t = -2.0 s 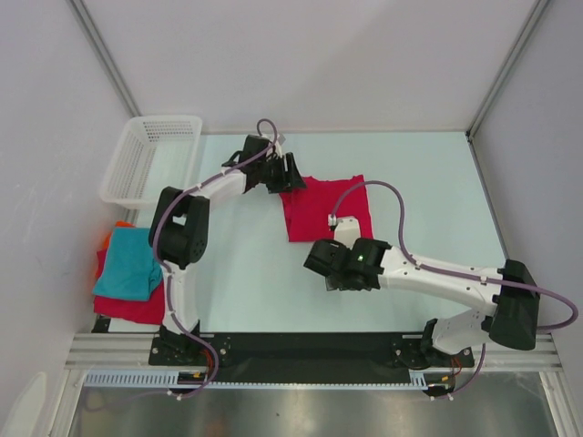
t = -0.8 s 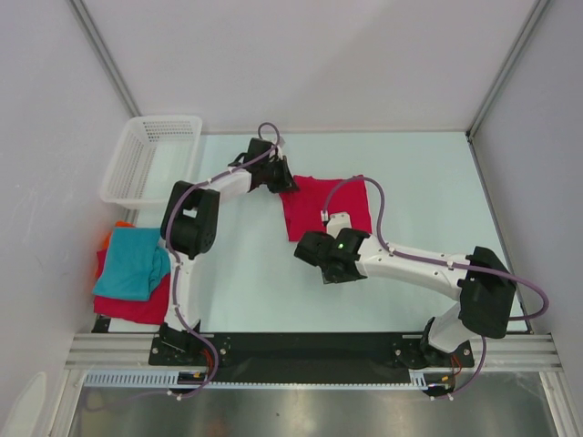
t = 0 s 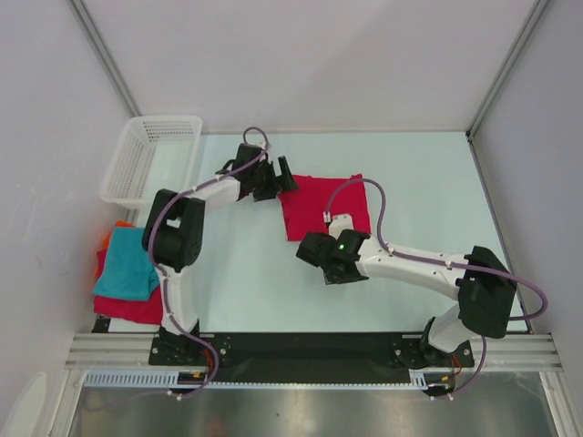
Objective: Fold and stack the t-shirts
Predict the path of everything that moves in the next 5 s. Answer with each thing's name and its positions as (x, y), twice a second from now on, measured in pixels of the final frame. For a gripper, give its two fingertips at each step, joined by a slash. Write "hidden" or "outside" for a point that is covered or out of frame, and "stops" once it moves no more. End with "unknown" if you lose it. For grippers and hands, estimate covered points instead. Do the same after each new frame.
folded crimson t-shirt: (324, 208) (324, 208) (324, 208) (329, 205) (305, 200) (232, 203) (181, 227) (150, 203) (150, 212) (149, 226) (143, 236)
robot's left gripper: (276, 195)/(298, 188) (270, 228)/(293, 222) (287, 219)/(306, 211) (307, 219)/(313, 216) (297, 204)/(297, 204) (213, 194)/(213, 194) (162, 224)/(162, 224) (136, 180)/(136, 180) (141, 203)/(141, 203) (122, 226)/(122, 226) (120, 238)/(120, 238)
robot's right gripper: (338, 276)/(357, 273) (337, 281)/(357, 278) (346, 277)/(366, 273) (347, 266)/(367, 264) (355, 258)/(377, 257) (358, 263)/(380, 261) (346, 263)/(367, 260) (336, 250)/(357, 246) (331, 248)/(352, 243) (336, 248)/(357, 244) (345, 247)/(367, 244)

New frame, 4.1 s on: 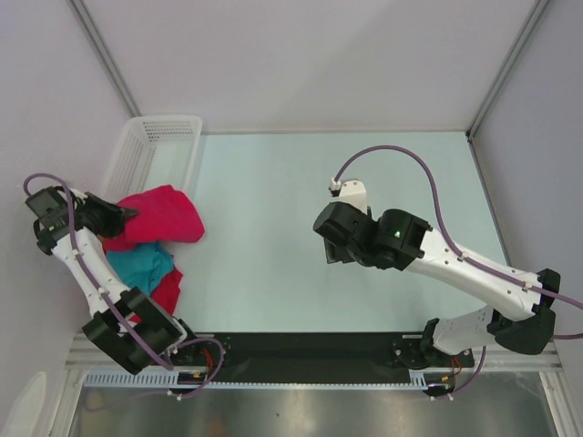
folded crimson t-shirt: (153, 219) (147, 229) (142, 238) (140, 246) (147, 248) (142, 254) stops
robot's left gripper: (136, 213)/(136, 213) (120, 232)/(120, 232) (119, 241)/(119, 241) (119, 250)/(120, 245) (117, 240)/(122, 210) (112, 214)/(118, 187) (136, 234)/(131, 207) (129, 271)/(123, 241) (130, 268)/(125, 239) (169, 165)/(188, 145) (171, 218)/(204, 209)
robot's right gripper: (332, 248)/(353, 244) (338, 247)/(359, 243) (347, 249)/(369, 245) (354, 249)/(376, 246) (357, 250)/(378, 247) (356, 249)/(377, 246) (356, 248)/(377, 245) (365, 252)/(385, 250) (358, 255)/(379, 253) (320, 241)/(339, 237) (330, 245)/(348, 243)

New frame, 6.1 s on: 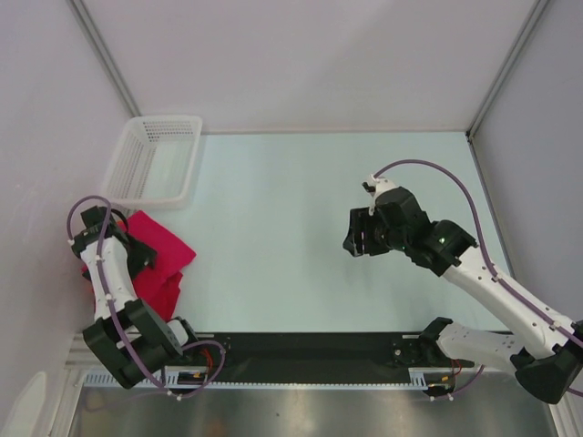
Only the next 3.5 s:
robot's left gripper: (128, 296)/(150, 269) (130, 303)/(143, 272) (98, 264)/(112, 230) (126, 264)/(141, 233) (118, 280)/(132, 251) (109, 263)/(122, 232) (146, 204)/(164, 181) (241, 192)/(266, 200)
robot's right gripper: (345, 244)/(362, 240) (332, 239)/(348, 237) (328, 238)/(344, 236) (317, 244)/(333, 242) (304, 248)/(320, 245) (299, 246)/(316, 243) (293, 245)/(310, 242) (295, 244)/(314, 241)

